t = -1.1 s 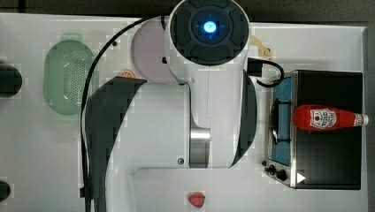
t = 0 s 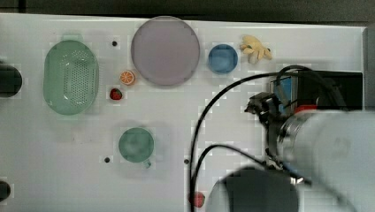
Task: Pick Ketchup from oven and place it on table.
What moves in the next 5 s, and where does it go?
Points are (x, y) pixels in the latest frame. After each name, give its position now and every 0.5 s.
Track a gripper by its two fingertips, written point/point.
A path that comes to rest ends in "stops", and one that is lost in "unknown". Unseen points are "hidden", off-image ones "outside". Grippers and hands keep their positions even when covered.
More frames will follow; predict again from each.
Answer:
red ketchup bottle: (327, 118) (326, 118) (325, 118) (322, 117) (305, 108) (289, 100) hidden hidden hidden hidden hidden
gripper: (279, 151)/(262, 113) (323, 139)/(318, 105) (341, 144)/(342, 114) (322, 127)/(323, 102) (325, 129)/(325, 107) (331, 105)/(326, 77) (185, 91)/(168, 71) (199, 118)/(185, 102) (215, 125)/(204, 109) (203, 131)/(188, 112) (211, 109)/(190, 81)

